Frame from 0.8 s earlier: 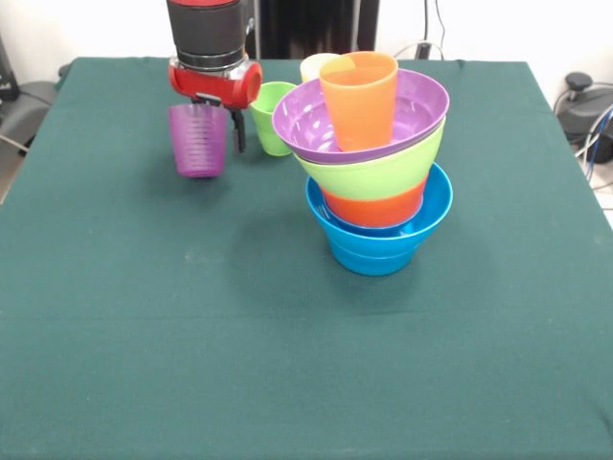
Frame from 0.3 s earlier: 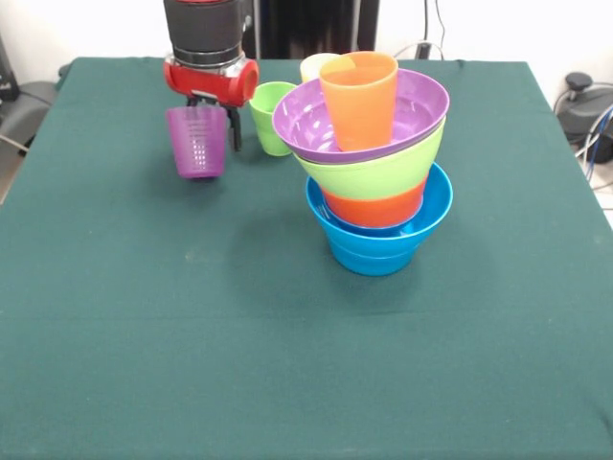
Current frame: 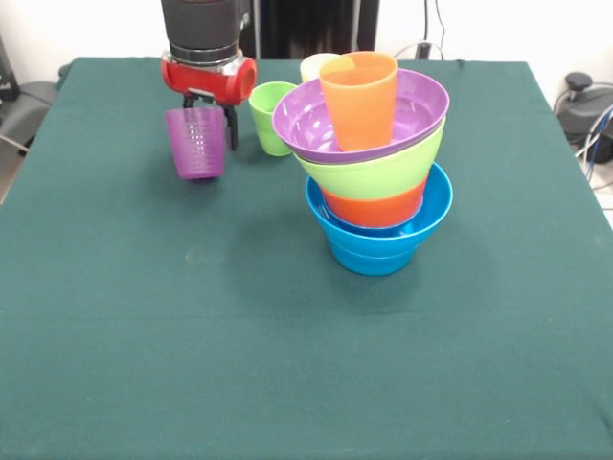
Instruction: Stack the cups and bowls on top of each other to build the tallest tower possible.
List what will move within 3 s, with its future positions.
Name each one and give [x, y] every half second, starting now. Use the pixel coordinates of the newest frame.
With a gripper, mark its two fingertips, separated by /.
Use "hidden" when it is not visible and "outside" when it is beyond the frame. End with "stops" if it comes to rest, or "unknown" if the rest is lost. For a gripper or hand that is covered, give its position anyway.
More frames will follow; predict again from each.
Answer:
purple cup: [196, 143] [193, 147] [198, 157] stops
gripper: [229, 148]/[201, 141] [215, 143]/[186, 135] [203, 134]/[172, 127] [188, 120]/[154, 113] [181, 102]/[145, 96] [180, 90]/[143, 83] [179, 89]/[142, 82]

